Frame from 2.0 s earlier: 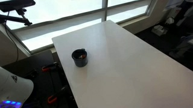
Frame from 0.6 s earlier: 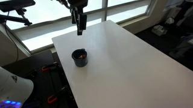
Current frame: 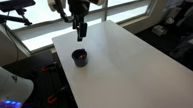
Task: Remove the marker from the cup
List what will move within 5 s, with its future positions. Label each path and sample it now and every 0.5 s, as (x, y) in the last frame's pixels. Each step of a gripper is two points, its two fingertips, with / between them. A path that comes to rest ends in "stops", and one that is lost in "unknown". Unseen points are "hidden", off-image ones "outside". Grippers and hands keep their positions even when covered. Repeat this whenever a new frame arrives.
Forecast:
gripper: (80, 41)/(75, 30) (83, 50)/(78, 39) (85, 56)/(80, 46) (84, 58)/(80, 47) (84, 61)/(80, 50) (85, 62)/(81, 55) (82, 62)/(82, 60) (83, 63)/(81, 59) (83, 64)/(81, 58) (86, 63)/(81, 54) (84, 54)/(78, 45)

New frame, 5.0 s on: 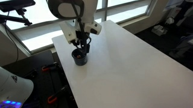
gripper: (84, 54)/(78, 45) (84, 55)/(78, 46) (83, 56)/(77, 47) (83, 58)/(76, 49) (83, 58)/(76, 50) (83, 58)/(76, 50) (87, 56)/(77, 49) (85, 54)/(74, 47) (83, 53)/(71, 47) (83, 56)/(71, 50) (79, 60)/(72, 57)

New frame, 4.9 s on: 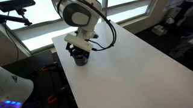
gripper: (80, 60)/(72, 56) (77, 59)/(76, 58) (76, 59)/(76, 59) (77, 56)/(77, 56) (78, 48)/(78, 48) (78, 47)/(78, 47) (78, 47)/(78, 47) (83, 45)/(76, 43) (86, 42)/(74, 39) (85, 46)/(73, 42) (85, 46)/(73, 42)

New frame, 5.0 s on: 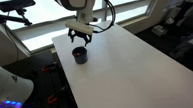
gripper: (85, 46)/(73, 42) (86, 43)/(74, 40) (83, 37)/(71, 33) (83, 40)/(70, 35) (84, 42)/(70, 38) (84, 44)/(72, 41) (85, 48)/(74, 46) (84, 51)/(74, 49) (83, 52)/(75, 50) (81, 57)/(73, 55) (78, 61)/(75, 60)

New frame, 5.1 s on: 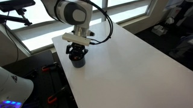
marker with red cap: (78, 59) (78, 57) (80, 51) (81, 45) (85, 39) (92, 38) (101, 49) (102, 58) (95, 66) (95, 69) (95, 69)
dark blue mug: (77, 59) (77, 59) (78, 56) (80, 53) stops
gripper: (78, 61)/(75, 60) (78, 60)/(75, 59) (81, 52)/(78, 52) (82, 47)/(79, 46) (84, 37)/(81, 36) (92, 38)/(89, 38) (103, 52)/(100, 51) (103, 61)/(100, 60) (96, 69)/(93, 68) (96, 73)/(93, 72) (95, 73)/(94, 72)

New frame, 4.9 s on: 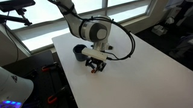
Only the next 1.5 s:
gripper: (95, 73)/(94, 72) (96, 73)/(93, 72) (102, 70)/(92, 67) (103, 68)/(92, 64)

